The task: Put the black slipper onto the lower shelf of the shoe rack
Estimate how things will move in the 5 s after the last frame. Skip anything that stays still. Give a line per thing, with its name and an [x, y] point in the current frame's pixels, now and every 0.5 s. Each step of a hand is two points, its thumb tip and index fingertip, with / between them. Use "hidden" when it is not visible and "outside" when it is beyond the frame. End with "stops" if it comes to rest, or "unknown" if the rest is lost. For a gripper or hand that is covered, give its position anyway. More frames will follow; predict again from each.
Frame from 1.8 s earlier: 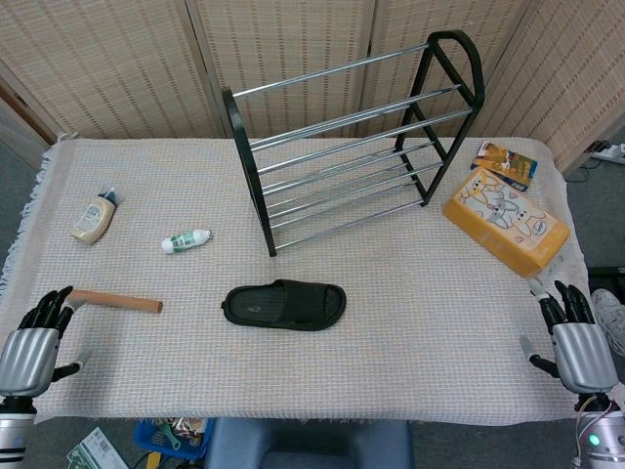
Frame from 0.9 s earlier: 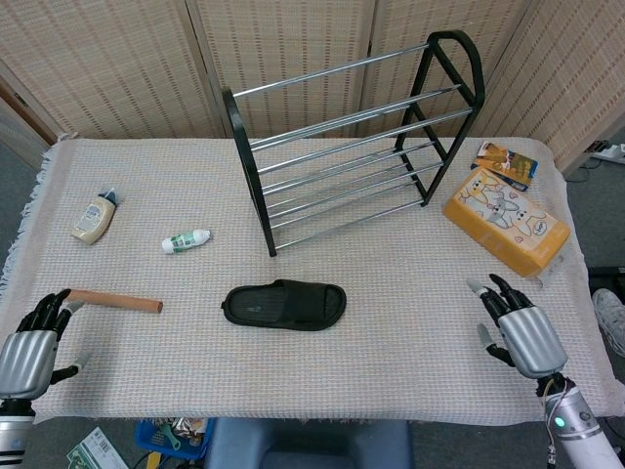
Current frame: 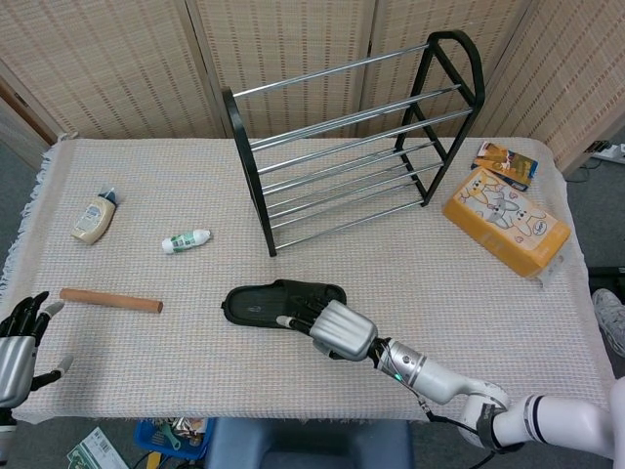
black slipper: [284, 305] [284, 305] [306, 308] [334, 304] [343, 300] [346, 297] [356, 288] [365, 275] [364, 274] [363, 271] [360, 268]
left robot hand: [71, 357]/[63, 303] [67, 362]/[59, 308] [74, 361]/[65, 309] [81, 359]/[74, 307] [81, 362]/[74, 309] [77, 365]/[70, 312] [79, 364]/[72, 311] [86, 360]/[80, 307] [86, 359]/[80, 307] [84, 361]/[78, 308] [82, 362]/[76, 309]
right robot hand: [314, 342]/[277, 320] [297, 334]/[260, 313] [312, 324]/[282, 306] [345, 316]/[313, 289] [338, 333]/[304, 306] [327, 353]/[295, 334] [361, 344]/[332, 325] [406, 320]/[381, 290] [416, 309]/[392, 259] [405, 301]/[387, 243] [397, 291]/[380, 235]

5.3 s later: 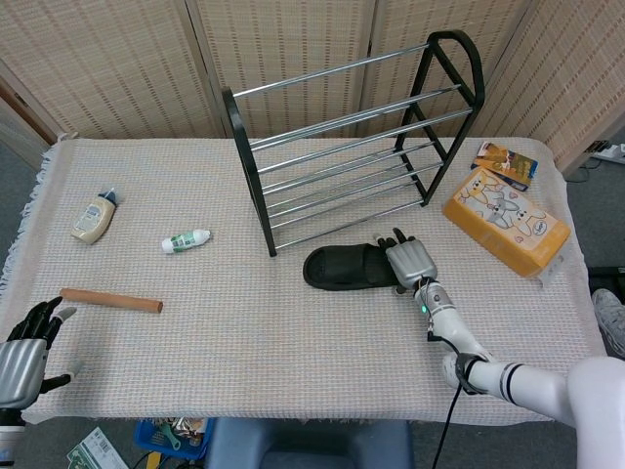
black slipper: [359, 267] [358, 266] [356, 264] [355, 263] [357, 259] [369, 242] [365, 215] [358, 204] [354, 201] [352, 206] [353, 207]
left robot hand: [81, 362]/[75, 310] [79, 362]/[74, 310] [78, 362]/[72, 310] [78, 363]/[71, 310] [76, 363]/[69, 311] [76, 362]/[69, 310] [70, 366]/[64, 313] [65, 368]/[58, 316] [63, 369]/[57, 318] [67, 370]/[62, 322] [69, 371]/[64, 322]
right robot hand: [394, 290]/[375, 236] [390, 290]/[372, 237] [386, 289]/[371, 237] [383, 288]/[371, 238] [385, 285]/[375, 236] [401, 271]/[390, 219] [394, 246]/[390, 196] [381, 236]/[383, 187] [375, 231]/[377, 184] [373, 235]/[376, 186] [380, 239]/[384, 182]

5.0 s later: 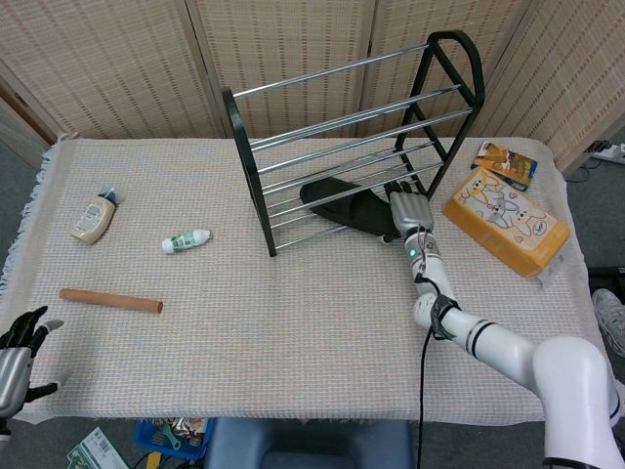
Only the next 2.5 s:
left robot hand: [69, 371]/[64, 322] [75, 370]/[71, 321] [75, 370]/[71, 321] [75, 370]/[71, 321] [77, 367]/[73, 319] [83, 361]/[80, 312]
right robot hand: [380, 239]/[384, 182] [403, 259]/[398, 203] [402, 266]/[395, 211] [392, 274]/[379, 218] [401, 275]/[389, 217] [433, 283]/[424, 222]

